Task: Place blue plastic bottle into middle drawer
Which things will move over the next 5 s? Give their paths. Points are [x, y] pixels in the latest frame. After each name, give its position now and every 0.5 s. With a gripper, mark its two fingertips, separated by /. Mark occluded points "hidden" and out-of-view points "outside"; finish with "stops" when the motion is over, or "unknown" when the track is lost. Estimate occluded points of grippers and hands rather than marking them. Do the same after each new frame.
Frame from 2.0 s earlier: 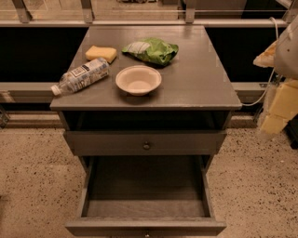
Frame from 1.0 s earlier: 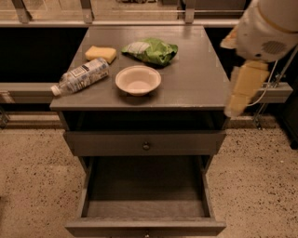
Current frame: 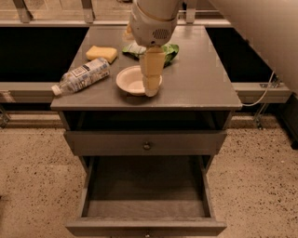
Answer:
clear plastic bottle with blue label: [82, 77] [82, 77] [82, 77] [82, 77] [82, 77] [83, 77] [86, 76] [88, 68] [85, 49] [90, 48] [99, 61]
robot gripper with yellow fingers: [150, 95]/[125, 38] [143, 92]/[115, 38] [128, 86]/[95, 37] [111, 89]/[82, 48] [95, 91]/[68, 58] [84, 92]/[63, 67] [83, 91]/[73, 72] [86, 83]/[74, 63] [84, 67]/[69, 46] [87, 67]/[75, 41] [93, 79]/[84, 51]

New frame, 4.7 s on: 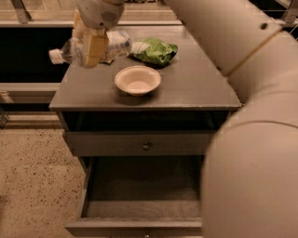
clear plastic bottle with blue label: [92, 48] [103, 68] [113, 88] [125, 100] [137, 113] [148, 124] [155, 134] [154, 154] [153, 174] [152, 178] [154, 185]
robot gripper with yellow fingers: [88, 67]/[77, 40] [95, 85]/[87, 56] [103, 102]/[96, 73] [114, 114]/[109, 85] [125, 126]/[122, 97] [134, 137]/[133, 109] [140, 146]/[141, 119] [141, 164]/[142, 139] [141, 183]/[143, 160] [140, 186]/[142, 165] [142, 194]/[144, 173]

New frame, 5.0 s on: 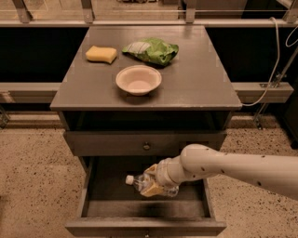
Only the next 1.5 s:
robot gripper with yellow fingers: [142, 194]/[144, 173] [144, 197]/[145, 177] [144, 198]/[145, 178] [145, 200]/[145, 174]

